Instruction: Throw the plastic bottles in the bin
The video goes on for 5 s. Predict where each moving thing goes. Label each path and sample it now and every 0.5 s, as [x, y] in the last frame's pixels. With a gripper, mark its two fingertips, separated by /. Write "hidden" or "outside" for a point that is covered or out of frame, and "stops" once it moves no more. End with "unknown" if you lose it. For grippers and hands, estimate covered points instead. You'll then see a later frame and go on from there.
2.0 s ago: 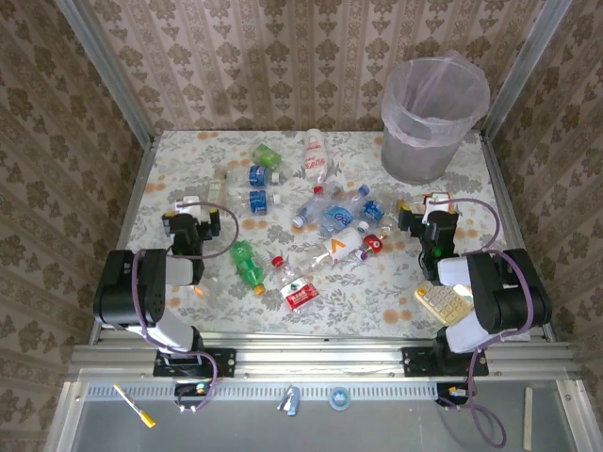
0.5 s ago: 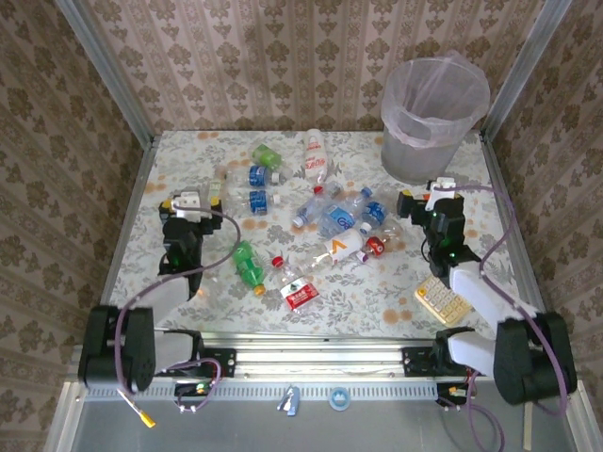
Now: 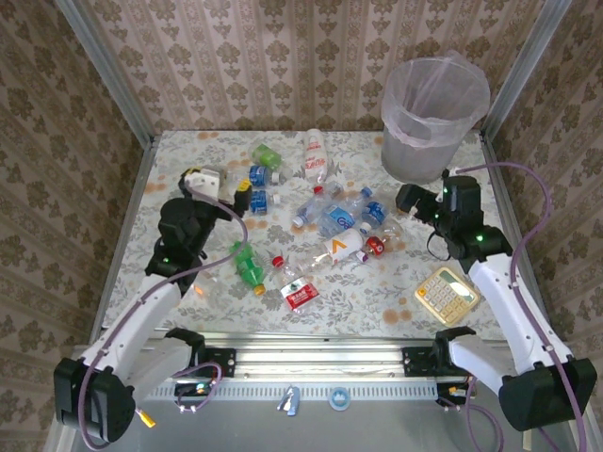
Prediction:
clear bottle with red label: [296, 286] [296, 286] [296, 286] [296, 286] [296, 286] [297, 288] [294, 278] [295, 257] [311, 242] [327, 226] [333, 228]
robot's left gripper: [206, 169]/[244, 180] [268, 228]/[296, 239] [273, 283]/[302, 274] [274, 285]/[299, 268] [275, 290]/[300, 274] [288, 293]/[304, 284] [289, 282]/[301, 276] [279, 248]/[290, 248] [310, 225]/[319, 229] [323, 226]/[329, 230] [329, 229]/[335, 233]
robot's right gripper: [405, 193]/[437, 206] [381, 226]/[411, 239] [366, 221]/[396, 230] [361, 223]/[391, 229] [357, 221]/[387, 226] [356, 219]/[386, 224] [356, 219]/[385, 223] [346, 209]/[372, 214] [332, 201]/[352, 201] [332, 194]/[349, 194] [329, 191]/[342, 191]

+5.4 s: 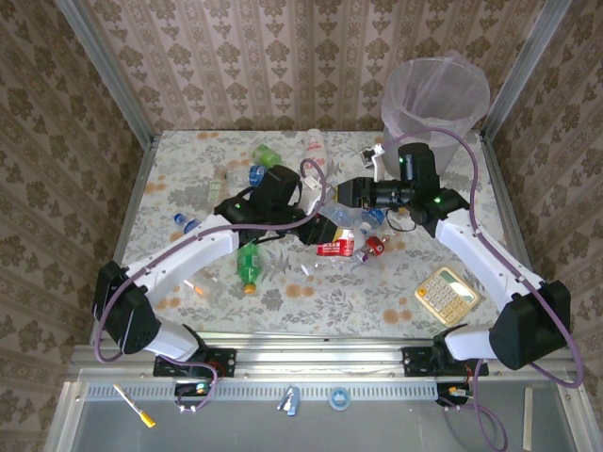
clear bottle with red label: [338, 229] [340, 229] [348, 219] [366, 199] [400, 135] [455, 53] [470, 36] [458, 58] hidden hidden hidden
robot's left gripper: [333, 230]/[339, 234] [328, 226]/[344, 236] [300, 212]/[324, 221] [254, 208]/[284, 210] [250, 207]/[280, 208] [252, 207]/[281, 208] [252, 207]/[282, 208] [251, 211]/[282, 211] [245, 229]/[275, 223] [228, 252]/[261, 243] [224, 264]/[258, 256]
robot's right gripper: [332, 193]/[340, 193] [334, 194]/[339, 194] [346, 184]/[353, 184] [369, 166]/[377, 166] [408, 111]/[419, 110] [476, 24]/[494, 22] [492, 15]/[511, 13] [471, 8]/[488, 8] [434, 44]/[472, 48] [426, 36]/[464, 36] [414, 48]/[451, 45]

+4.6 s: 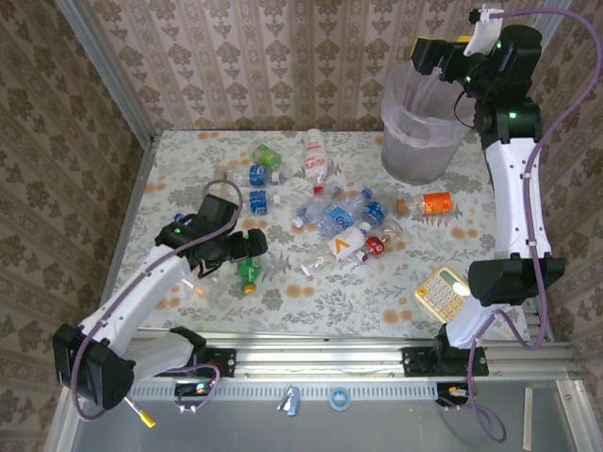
green bottle with yellow cap: [248, 265] [248, 265] [248, 265] [250, 260] [253, 252] [256, 244] [275, 224] [298, 200] [317, 180] stops
robot's left gripper: [227, 256]/[260, 247] [224, 265]/[259, 256] [230, 269]/[260, 264] [236, 270]/[261, 267] [242, 270]/[259, 267] [246, 255]/[263, 253] [265, 216]/[281, 220] [287, 204]/[302, 213] [303, 190]/[317, 202] [308, 186]/[321, 198] [310, 187]/[323, 198]
robot's right gripper: [421, 40]/[459, 40] [412, 49]/[449, 46] [395, 72]/[429, 67] [387, 87]/[419, 83] [385, 93]/[417, 89] [385, 94]/[416, 90] [371, 102]/[400, 96] [351, 114]/[371, 113] [326, 149]/[338, 152] [321, 164]/[331, 166] [319, 167]/[329, 168]

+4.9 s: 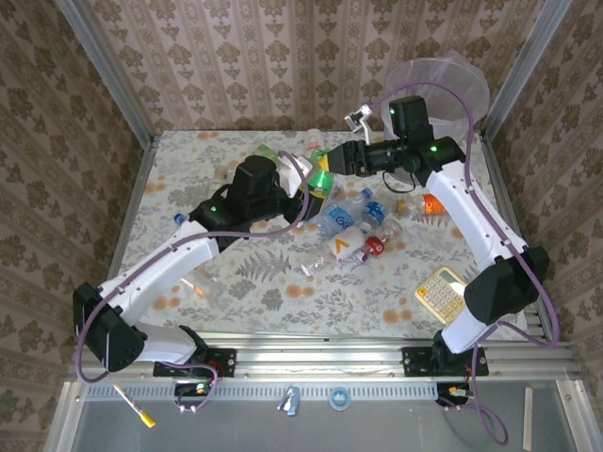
green bottle with yellow cap: [319, 177] [322, 178] [325, 180] [342, 169] [390, 121] [458, 49] [488, 29] [488, 30] hidden hidden hidden
robot's left gripper: [309, 187]/[322, 198] [315, 189]/[327, 201] [308, 182]/[332, 204] [294, 184]/[321, 203] [284, 182]/[313, 199] [283, 181]/[311, 198] [281, 181]/[311, 197] [280, 181]/[310, 196] [282, 183]/[311, 199] [286, 189]/[313, 204] [300, 213]/[324, 230]
robot's right gripper: [319, 167]/[329, 168] [317, 170]/[326, 170] [317, 170]/[325, 170] [333, 154]/[346, 155] [376, 107]/[395, 107] [446, 34]/[476, 34] [477, 17]/[511, 17] [478, 18]/[511, 19] [460, 39]/[492, 48] [457, 34]/[494, 44] [443, 44]/[480, 54]

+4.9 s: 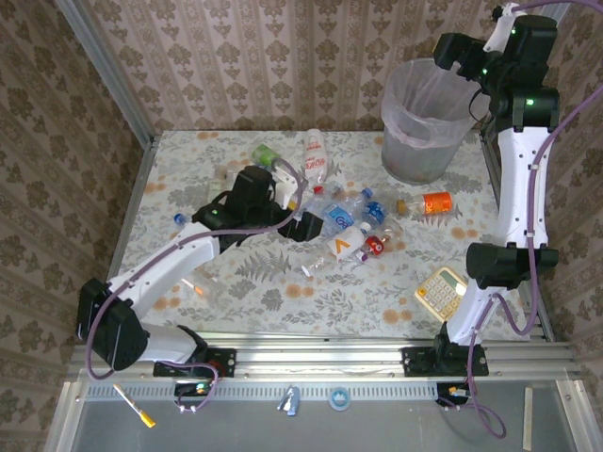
bottle with white and orange label: [334, 250] [334, 250] [334, 250] [335, 250] [336, 250] [336, 243] [334, 234] [335, 210] [336, 181] [337, 167] [340, 167]
robot's left gripper: [297, 207]/[321, 223] [310, 233]/[331, 250] [306, 255]/[326, 271] [304, 259]/[324, 275] [306, 264]/[319, 275] [305, 268]/[314, 275] [305, 263]/[313, 270] [307, 239]/[316, 248] [314, 207]/[324, 217] [317, 200]/[327, 209] [322, 201]/[331, 211]
robot's right gripper: [445, 42]/[482, 52] [437, 51]/[473, 59] [431, 72]/[465, 80] [429, 82]/[463, 88] [428, 88]/[462, 94] [427, 90]/[461, 96] [425, 92]/[458, 99] [421, 92]/[449, 102] [394, 105]/[414, 117] [353, 143]/[368, 153] [343, 151]/[356, 160]

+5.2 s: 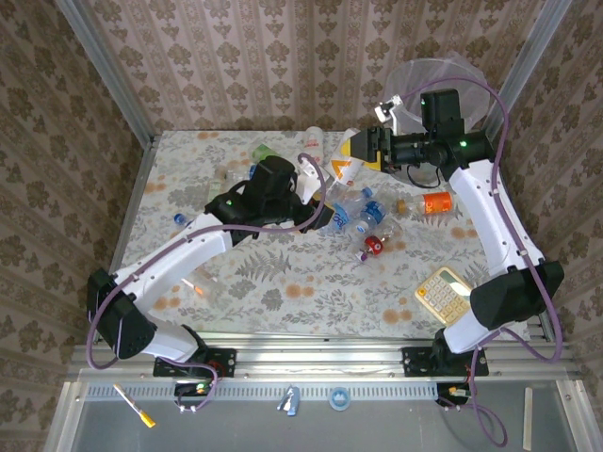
bottle with white and orange label: [341, 168] [345, 168] [349, 170] [353, 169] [376, 149] [428, 97] [481, 49] [501, 36] [483, 48] [436, 77] [432, 114]
robot's left gripper: [323, 202]/[332, 212] [326, 204]/[335, 214] [323, 201]/[340, 219] [316, 196]/[340, 219] [307, 192]/[332, 215] [305, 189]/[331, 211] [302, 188]/[329, 208] [300, 186]/[328, 206] [300, 186]/[327, 205] [292, 193]/[321, 211] [276, 196]/[307, 207]
robot's right gripper: [342, 152]/[355, 160] [343, 149]/[354, 156] [344, 149]/[354, 154] [350, 146]/[362, 151] [376, 122]/[393, 126] [415, 78]/[442, 79] [482, 29]/[520, 30] [490, 22]/[531, 24] [489, 13]/[528, 16] [433, 54]/[469, 60] [436, 42]/[476, 47]

